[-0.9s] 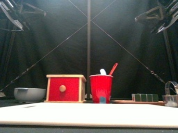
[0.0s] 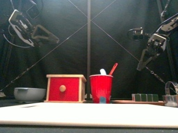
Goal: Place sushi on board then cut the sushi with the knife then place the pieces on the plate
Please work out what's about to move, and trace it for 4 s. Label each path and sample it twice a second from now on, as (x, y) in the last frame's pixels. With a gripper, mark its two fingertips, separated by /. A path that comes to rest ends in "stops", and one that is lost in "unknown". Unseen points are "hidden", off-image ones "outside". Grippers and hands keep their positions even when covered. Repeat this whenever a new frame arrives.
green toy sushi roll: (145, 98) (145, 98) (145, 98) (145, 98) (144, 95) (141, 84) (137, 77) (134, 77) (127, 79)
robot's left gripper: (51, 35)/(51, 35) (54, 44)/(54, 44) (53, 44)/(53, 44) (54, 44)/(54, 44) (54, 45)/(54, 45) (53, 46)/(53, 46) (52, 47)/(52, 47) (51, 48)/(51, 48) (51, 48)/(51, 48)
robot's right gripper: (135, 65)/(135, 65) (135, 76)/(134, 79) (138, 88)/(135, 88) (140, 98)/(137, 96) (140, 100)/(138, 99) (137, 84)/(136, 87) (128, 71)/(132, 79) (127, 70)/(135, 80) (118, 70)/(131, 78)

